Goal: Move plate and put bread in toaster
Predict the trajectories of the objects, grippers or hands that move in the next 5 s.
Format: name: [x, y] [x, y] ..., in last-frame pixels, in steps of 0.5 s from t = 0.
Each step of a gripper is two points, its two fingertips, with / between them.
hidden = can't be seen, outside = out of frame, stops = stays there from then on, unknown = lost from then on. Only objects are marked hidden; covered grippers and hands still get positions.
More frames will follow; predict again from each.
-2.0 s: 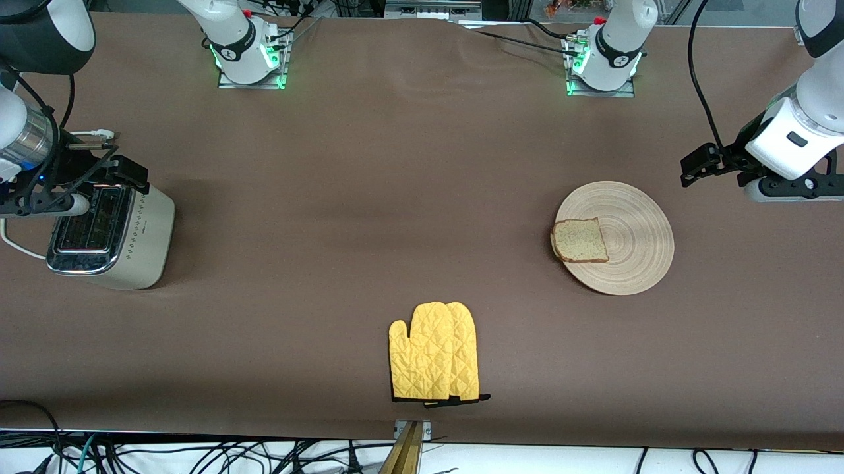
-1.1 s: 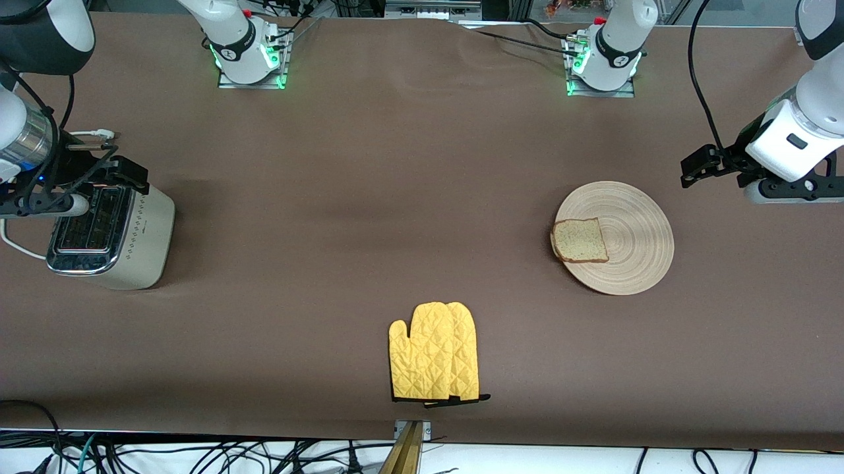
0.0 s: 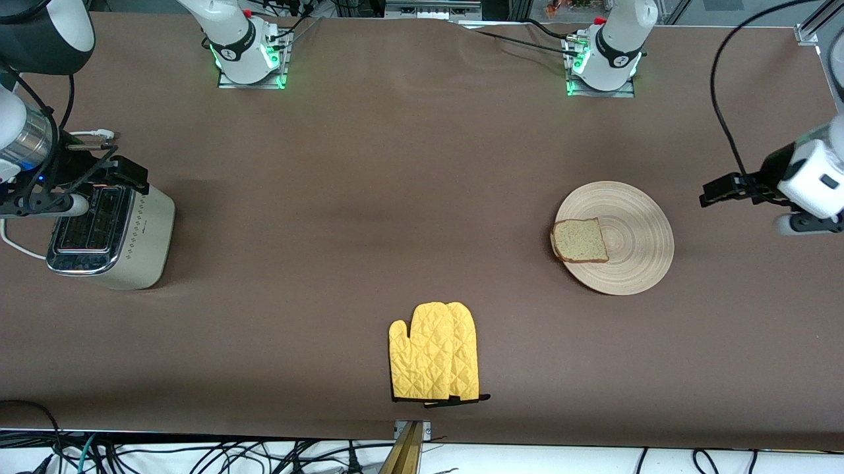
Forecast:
round wooden plate: [615, 237] [615, 237] [615, 237] [609, 236] [593, 234] [576, 231] [501, 234] [408, 238] [392, 238] stops
slice of bread: [579, 241] [579, 241] [579, 241] [573, 239] [556, 235] [538, 230] [465, 233] [374, 239] [358, 240] stops
robot's left gripper: [703, 201]/[750, 198] [747, 223]/[766, 225] [698, 236]/[704, 245] [662, 237]/[664, 244] [652, 238]/[652, 239] [632, 235]/[632, 237] [520, 250]/[521, 251] [433, 239]/[435, 240] [459, 248]/[469, 254] [578, 240]/[604, 259] [646, 220]/[693, 235]
robot's right gripper: [94, 192]/[145, 190] [94, 192]/[145, 190] [94, 192]/[144, 191] [93, 192]/[144, 191] [93, 192]/[144, 191] [94, 192]/[144, 191] [93, 192]/[144, 191] [93, 192]/[144, 191] [117, 201]/[165, 198] [223, 229]/[257, 224] [304, 249]/[335, 248]

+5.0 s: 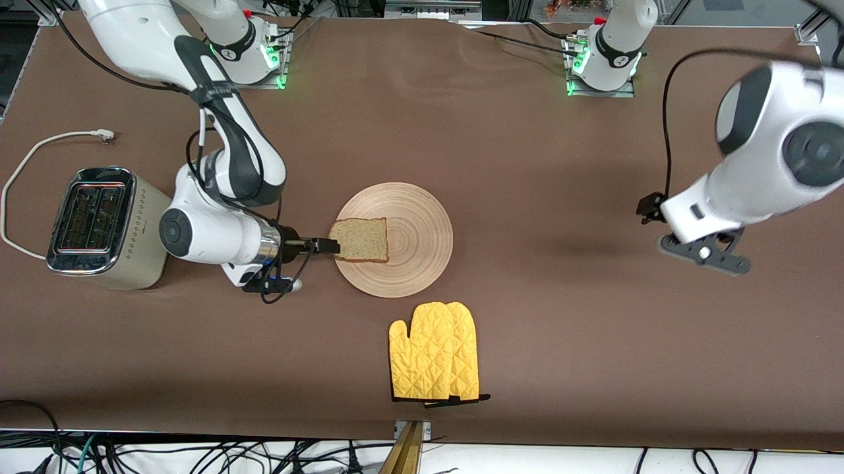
slice of bread: [359, 240] [359, 240] [360, 240] [361, 240] [367, 241] [367, 241] [367, 241] [368, 241] [371, 241] [348, 238] [275, 227]
robot's left gripper: [646, 219]/[694, 234] [700, 192]/[754, 200] [680, 168]/[735, 178] stops
robot's right gripper: [304, 250]/[336, 249] [317, 251]/[346, 253] [322, 245]/[350, 248] [330, 234]/[345, 235] [335, 233]/[338, 233] [326, 233]/[345, 234] [331, 229]/[352, 229] [335, 232]/[350, 231] [343, 234]/[348, 233] [345, 236]/[346, 236] [329, 233]/[330, 233]

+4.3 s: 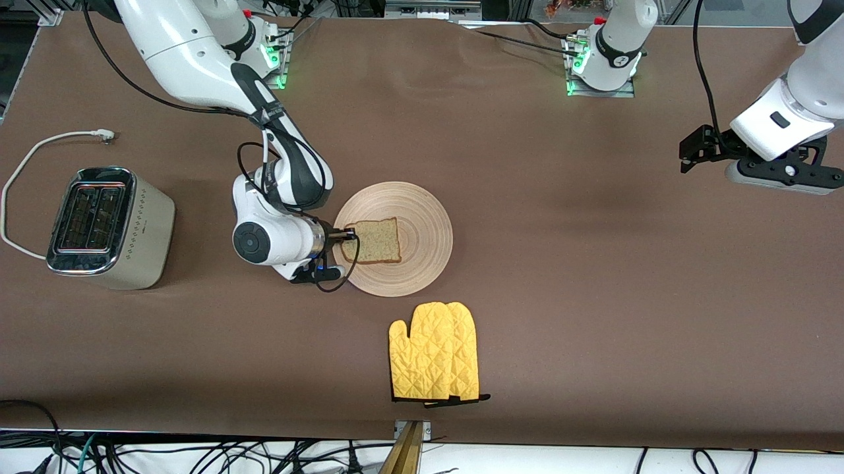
slice of bread: [372, 241] [298, 230] [225, 220] [151, 209] [109, 215] [77, 219] [86, 222] [90, 224] hidden [92, 221] [92, 220]
robot's left gripper: [685, 168]/[739, 176] [689, 168]/[744, 176] [684, 174]/[738, 182] [697, 182]/[751, 189] stops
robot's right gripper: [344, 235]/[346, 235] [341, 238]/[342, 238] [265, 218]/[267, 217] [111, 194]/[113, 194] [11, 190]/[14, 190] [32, 211]/[34, 211] [51, 216]/[53, 216] [61, 219]/[63, 219] [69, 225]/[88, 226] [31, 217]/[90, 218] [30, 214]/[89, 214]

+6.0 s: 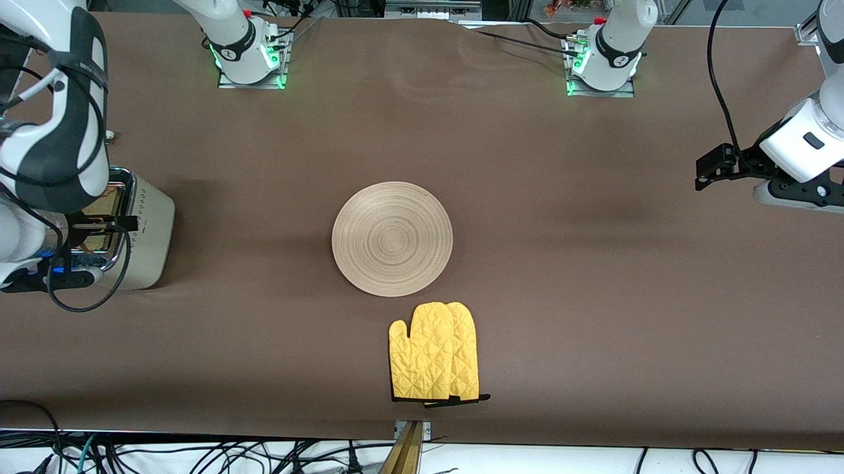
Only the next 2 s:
robot's right gripper: [81, 225]/[132, 223] [119, 231]/[169, 222] [92, 220]/[147, 210] [103, 196]/[156, 186] [108, 194]/[161, 186]

